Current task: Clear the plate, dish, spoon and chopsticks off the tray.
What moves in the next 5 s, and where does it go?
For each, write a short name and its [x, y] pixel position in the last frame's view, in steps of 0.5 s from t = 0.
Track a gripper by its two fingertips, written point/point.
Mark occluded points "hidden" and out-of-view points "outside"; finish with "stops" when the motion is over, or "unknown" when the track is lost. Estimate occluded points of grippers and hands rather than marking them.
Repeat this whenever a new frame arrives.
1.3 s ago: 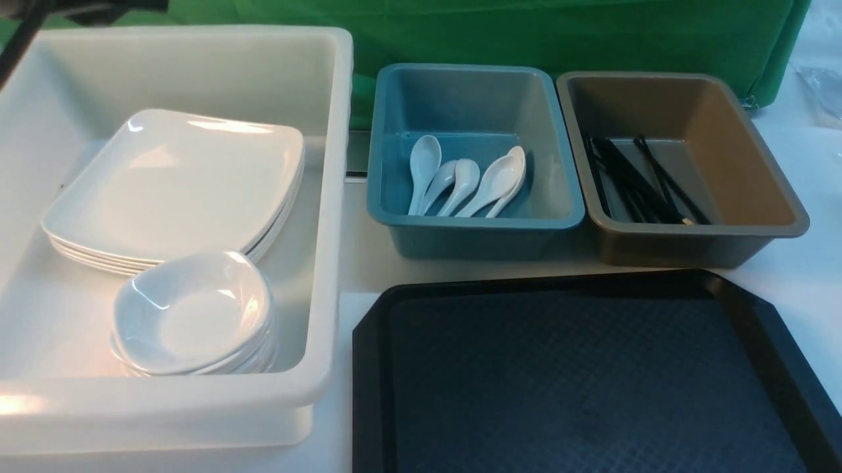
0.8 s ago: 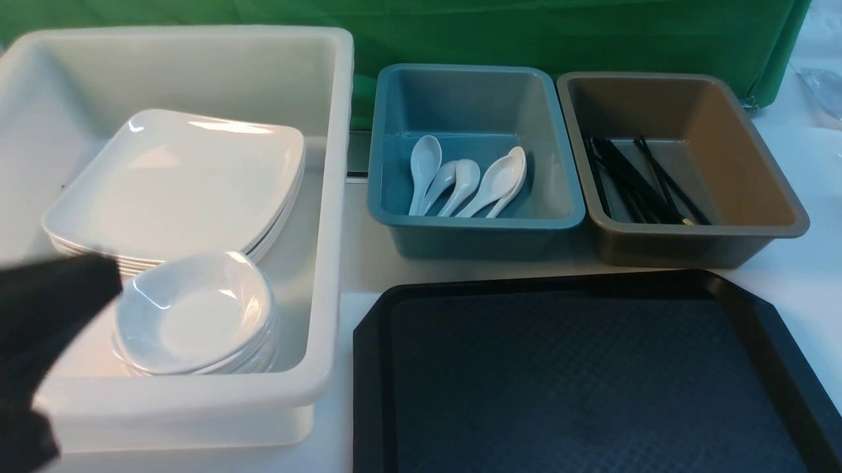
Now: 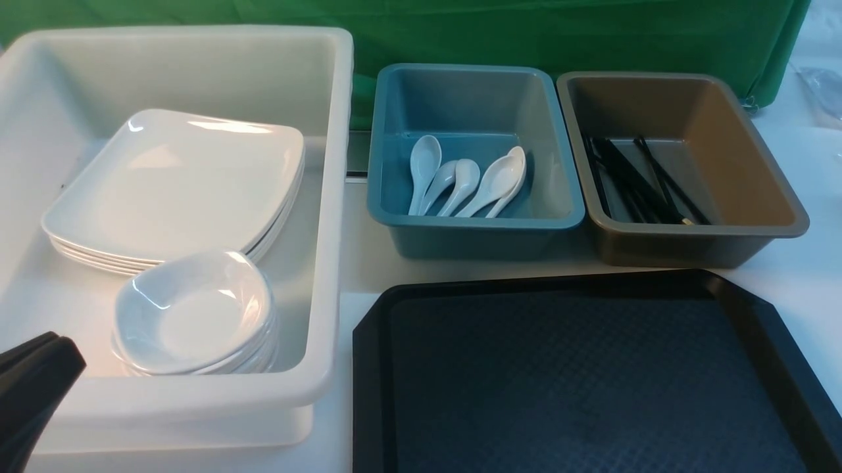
robot's left gripper: [64, 352]/[66, 353] [60, 351]/[62, 352] [43, 347]/[45, 348] [5, 343]/[8, 345] [9, 421]/[12, 421] stops

